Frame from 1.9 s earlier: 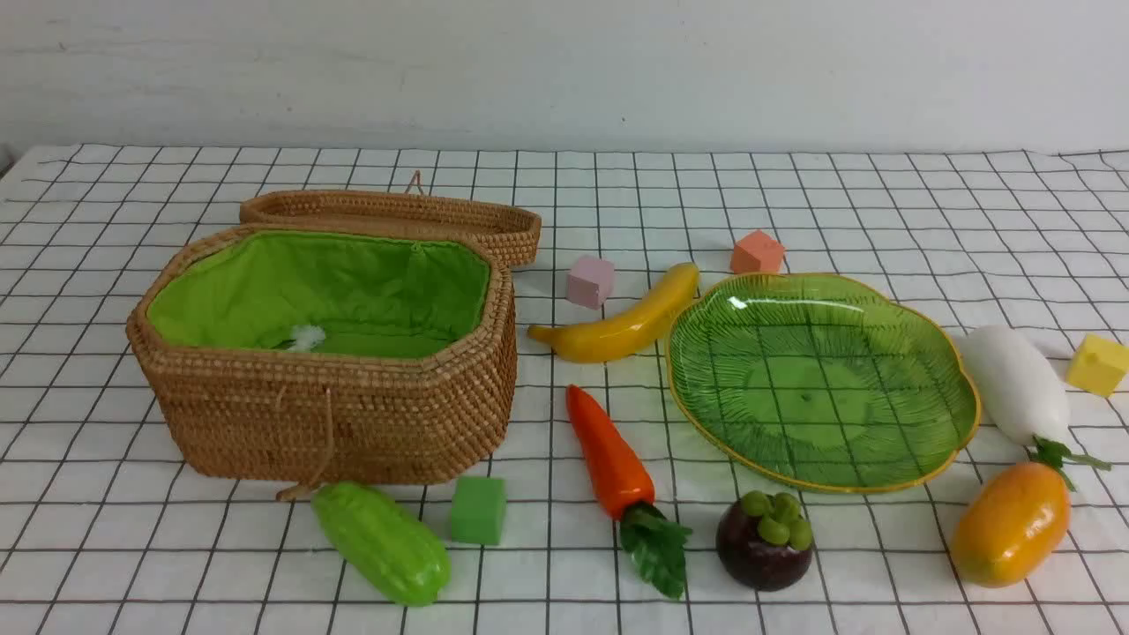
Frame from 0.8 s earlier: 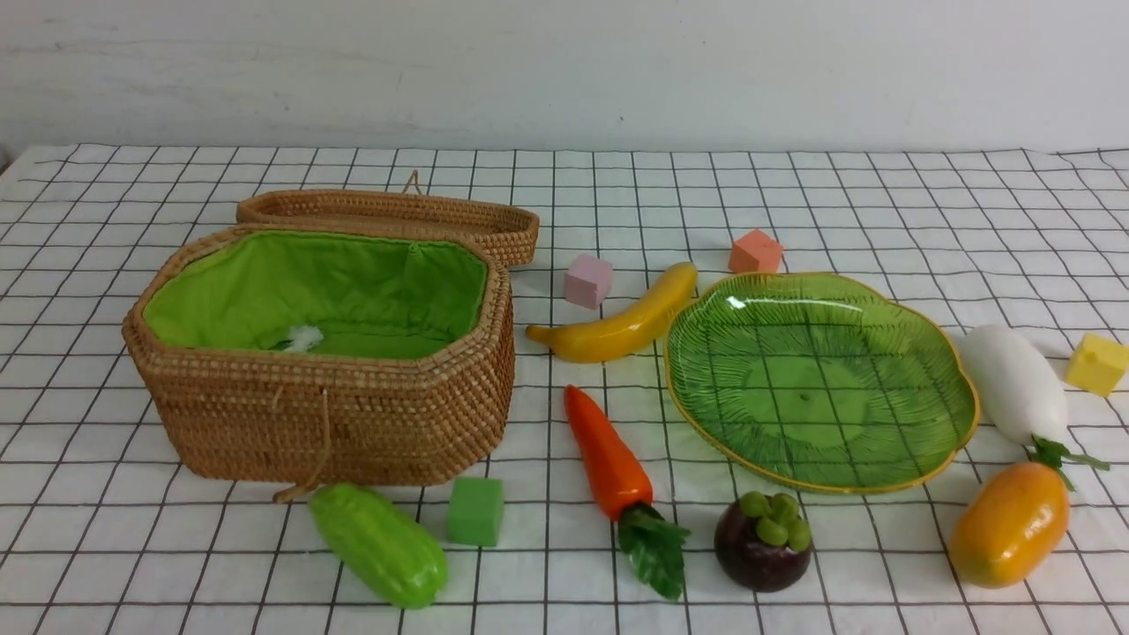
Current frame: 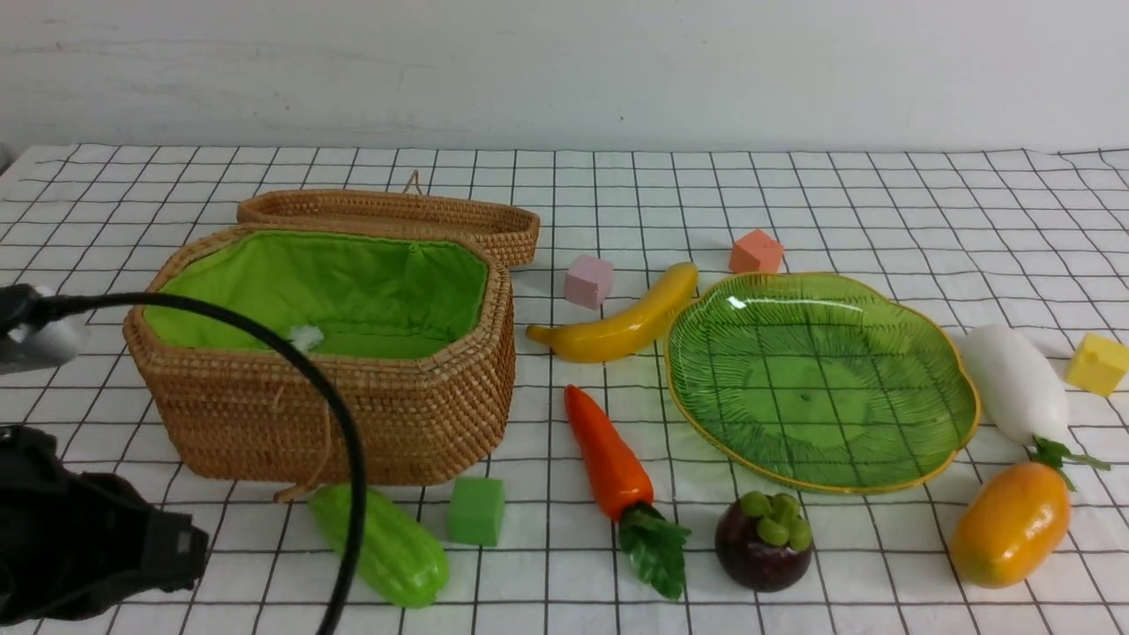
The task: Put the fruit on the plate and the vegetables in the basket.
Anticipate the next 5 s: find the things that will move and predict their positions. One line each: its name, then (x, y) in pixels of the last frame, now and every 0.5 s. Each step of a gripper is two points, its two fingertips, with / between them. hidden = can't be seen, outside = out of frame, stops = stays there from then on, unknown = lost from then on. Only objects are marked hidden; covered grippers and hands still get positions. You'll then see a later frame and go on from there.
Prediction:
green gourd: (381, 543) (381, 543) (381, 543) (380, 544) (376, 545) (330, 575) (325, 328) (354, 280) (385, 345) hidden hidden
robot's left gripper: (193, 559)/(193, 559) (302, 600)/(302, 600) outside (343, 568)/(341, 585) (414, 529)/(379, 617) (390, 558)/(361, 626) (329, 284)/(336, 369) (354, 207)/(373, 298) (359, 261)/(409, 303) (635, 459)/(657, 466) (598, 460)/(679, 470)

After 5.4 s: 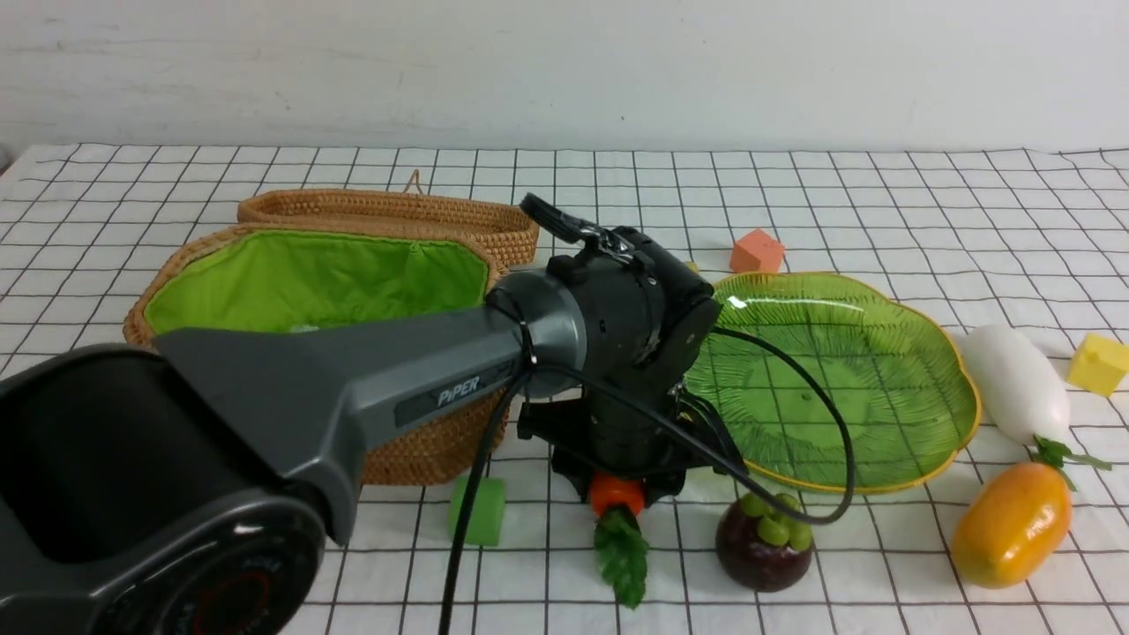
orange carrot with leaves: (616, 490) (611, 351) (493, 271) (300, 231) (305, 307) (307, 337) stops
yellow banana: hidden (623, 325) (623, 325) (623, 325) (623, 325) (623, 325) (623, 325) (623, 325) (613, 325) (603, 325) (669, 298)
robot's left gripper: (593, 485)/(647, 494) (627, 386)/(690, 415) (403, 200)/(420, 260) (281, 223)/(290, 278) (285, 211)/(323, 286) (598, 273)/(600, 276) (620, 277)/(650, 322) (596, 289)/(626, 333) (588, 315)/(615, 357) (588, 331)/(607, 363) (598, 279)/(620, 312)

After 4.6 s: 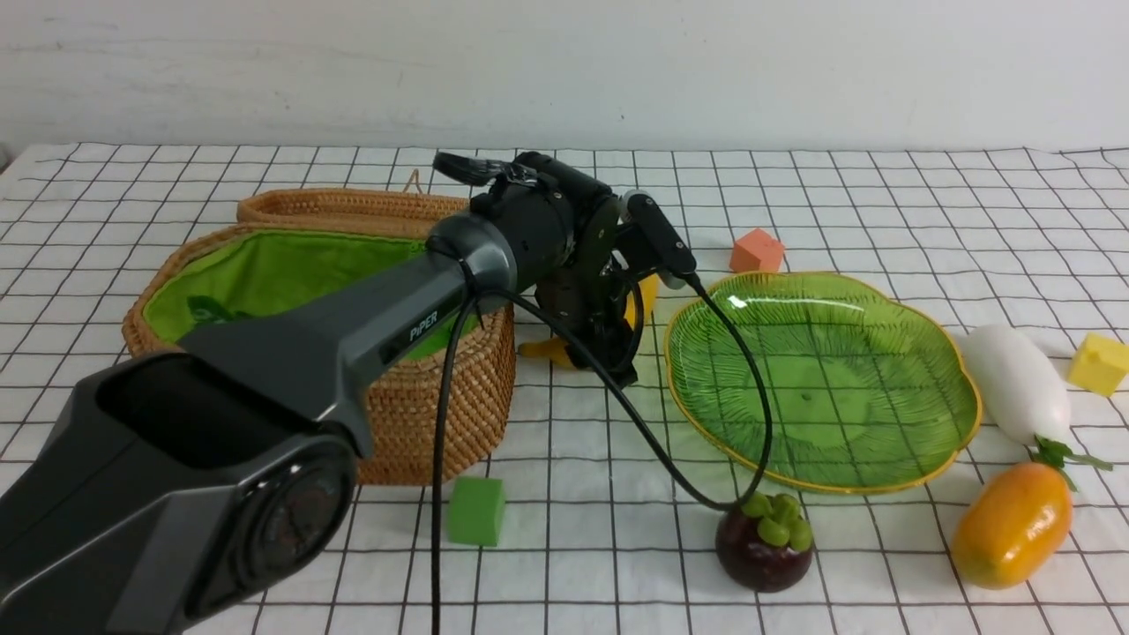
yellow banana: (602, 325) (686, 292) (811, 344) (831, 407) (826, 429) stops
dark purple mangosteen: (764, 542) (764, 542) (764, 542) (764, 542) (764, 542) (764, 542) (764, 542) (763, 543) (759, 548) (765, 539) (778, 421)
robot's left gripper: (588, 330)/(607, 362) (603, 272)/(622, 307) (779, 356)/(777, 399) (789, 338)/(801, 419) (736, 66)/(743, 69) (389, 300)/(389, 300) (235, 523)/(235, 523) (240, 517)/(240, 517) (240, 517)/(240, 517) (240, 510)/(240, 510) (246, 441)/(246, 441)
robot's right gripper: outside outside outside outside outside (898, 527)/(925, 521) (766, 533)/(838, 522) (718, 533)/(797, 518) (712, 552)/(788, 538) (714, 516)/(792, 503) (743, 341)/(815, 332)

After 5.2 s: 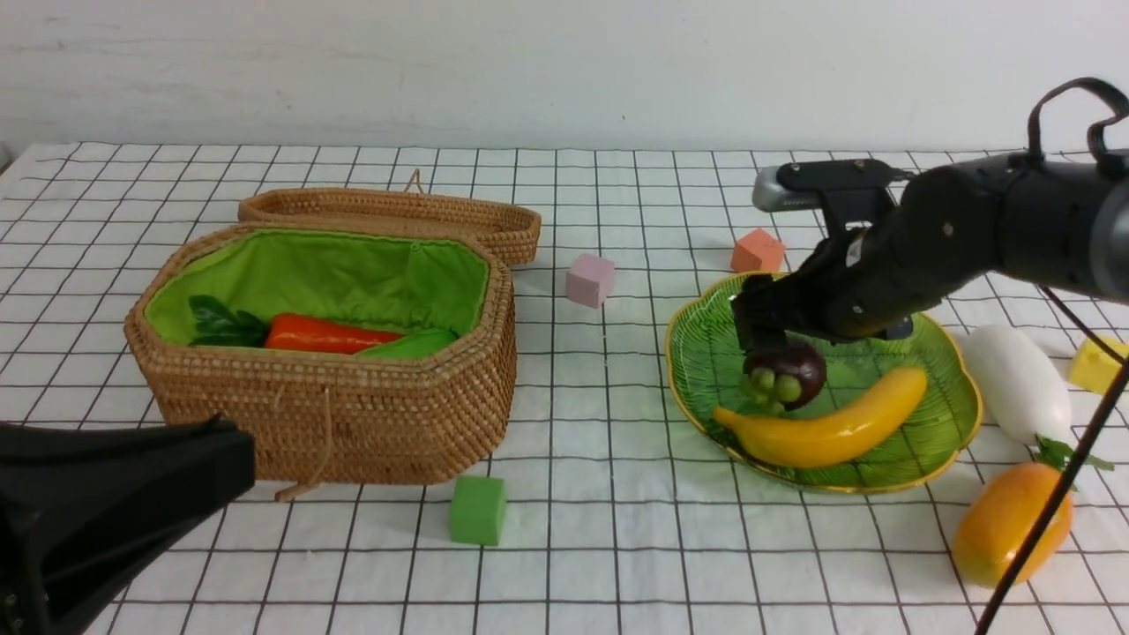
dark purple mangosteen: (783, 374) (750, 374) stops
orange mango: (1013, 524) (1013, 524) (1027, 513) (1051, 494) (984, 421) (847, 330) (830, 334) (838, 332) stops
white radish with leaves: (1023, 395) (1023, 395) (1023, 395) (1023, 395) (1023, 395) (1023, 395) (1023, 395) (1024, 395) (1026, 394) (873, 339) (584, 237)
robot's left gripper: (246, 453)/(246, 453) (247, 498)/(247, 498) (249, 525)/(249, 525) (247, 539)/(247, 539) (263, 453)/(263, 453) (269, 471)/(269, 471) (269, 475)/(269, 475) (270, 491)/(270, 491) (270, 491)/(270, 491) (267, 488)/(267, 489) (136, 399)/(137, 400)
robot's right gripper: (741, 339)/(821, 329) (1046, 404)/(1084, 403) (993, 483)/(1095, 533) (974, 553)/(1059, 586) (880, 329)/(955, 335) (802, 311)/(880, 308) (1089, 345)/outside (1013, 401)/(1089, 403) (987, 426)/(1054, 428) (1007, 423)/(1074, 428) (716, 208)/(768, 188)

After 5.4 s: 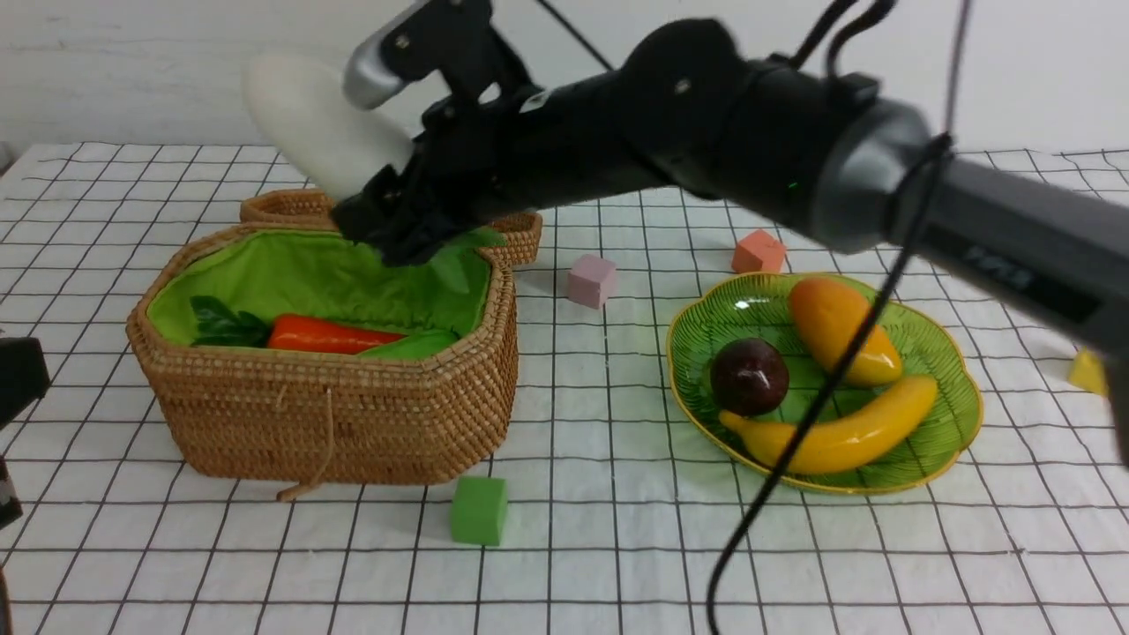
white radish with leaves: (353, 155) (332, 301) (331, 331) stops
robot's left gripper: (27, 362)/(28, 362) (39, 347)/(40, 347) (123, 292)/(124, 292) (24, 483)/(25, 484) (25, 503)/(27, 504) (23, 507)/(27, 509) (23, 507)/(29, 509) (21, 507)/(29, 510) (14, 522)/(24, 524) (16, 612)/(16, 612) outside
robot's right gripper: (349, 217)/(397, 168) (339, 177)/(401, 119) (880, 62)/(881, 62) outside outside outside outside stops

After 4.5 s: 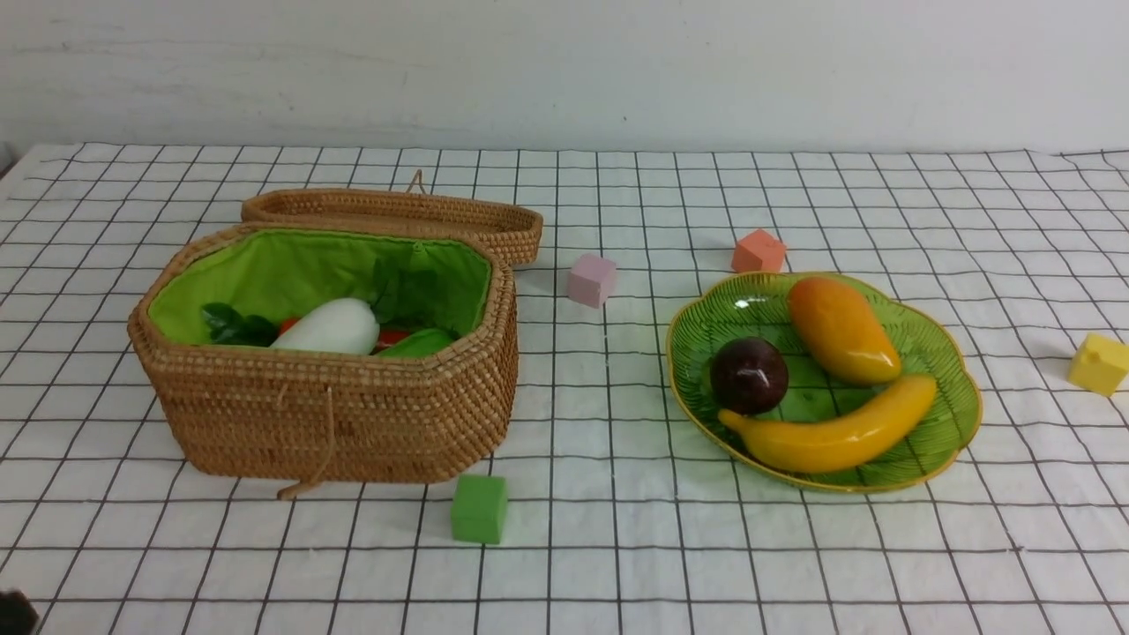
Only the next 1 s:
robot's left gripper: (16, 612)/(16, 612) outside outside

